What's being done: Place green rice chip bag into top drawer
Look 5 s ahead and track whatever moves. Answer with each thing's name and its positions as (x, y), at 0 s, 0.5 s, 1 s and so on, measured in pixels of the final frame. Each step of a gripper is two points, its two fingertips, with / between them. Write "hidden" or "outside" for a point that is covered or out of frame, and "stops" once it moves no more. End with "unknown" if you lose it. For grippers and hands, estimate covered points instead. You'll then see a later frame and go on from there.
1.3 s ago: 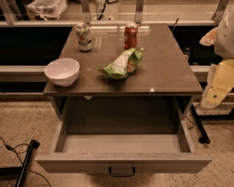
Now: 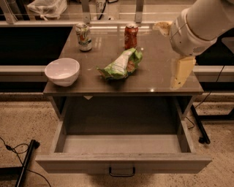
green rice chip bag: (121, 66) (121, 66) (121, 66) (121, 66) (120, 66) (123, 66) (128, 62) (139, 69) (142, 78) (142, 88) (143, 103)
robot gripper with yellow fingers: (153, 27)/(173, 89) (146, 25)/(168, 87) (132, 26)/(160, 81) (119, 34)/(150, 77) (118, 51)/(136, 76) (123, 55)/(134, 72) (129, 52)/(138, 67) (142, 56)/(150, 75) (146, 64)/(153, 84) (146, 73)/(152, 94) (146, 90)/(151, 109)

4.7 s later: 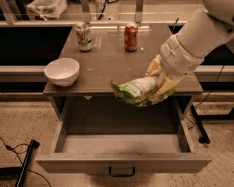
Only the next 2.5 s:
green rice chip bag: (142, 91) (141, 111) (139, 125) (139, 133) (136, 136) (134, 138)
robot gripper with yellow fingers: (146, 77)/(152, 98) (144, 99)/(149, 117) (142, 115)/(146, 132) (142, 121)/(146, 138) (141, 118)/(148, 136) (141, 115)/(149, 135)

